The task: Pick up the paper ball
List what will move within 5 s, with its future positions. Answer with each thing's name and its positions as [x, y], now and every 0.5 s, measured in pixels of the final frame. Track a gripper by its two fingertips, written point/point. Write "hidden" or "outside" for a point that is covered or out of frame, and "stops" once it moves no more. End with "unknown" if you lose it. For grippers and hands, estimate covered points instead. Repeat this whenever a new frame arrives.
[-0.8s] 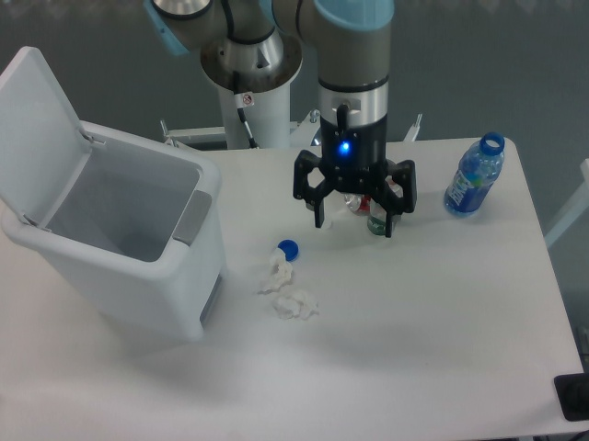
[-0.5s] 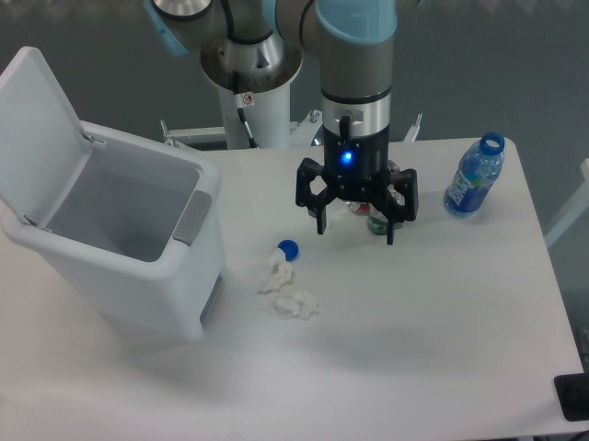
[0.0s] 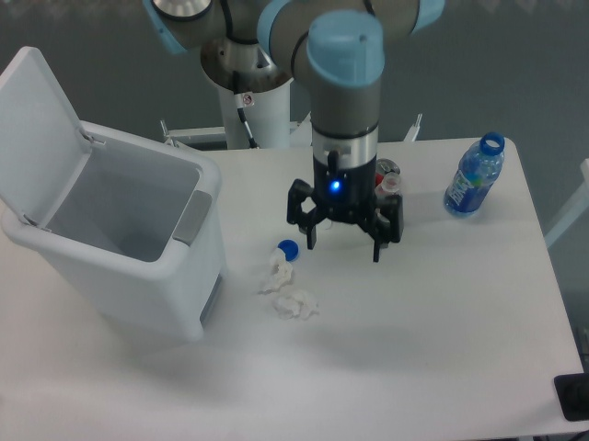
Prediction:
crumpled white paper: [288, 289] [288, 289] [288, 289] [288, 289] [288, 289] [288, 289] [289, 290] [297, 296] [306, 300] [312, 300] [318, 300]
gripper: [377, 255]/[316, 244] [347, 287]/[294, 271] [334, 290]/[286, 274] [330, 277]/[285, 261] [308, 268]/[263, 252] [301, 267]/[258, 251] [302, 264]/[267, 251] [287, 261]/[284, 259] [289, 260]/[289, 260] [300, 258]/[300, 258] [313, 258]/[313, 258]

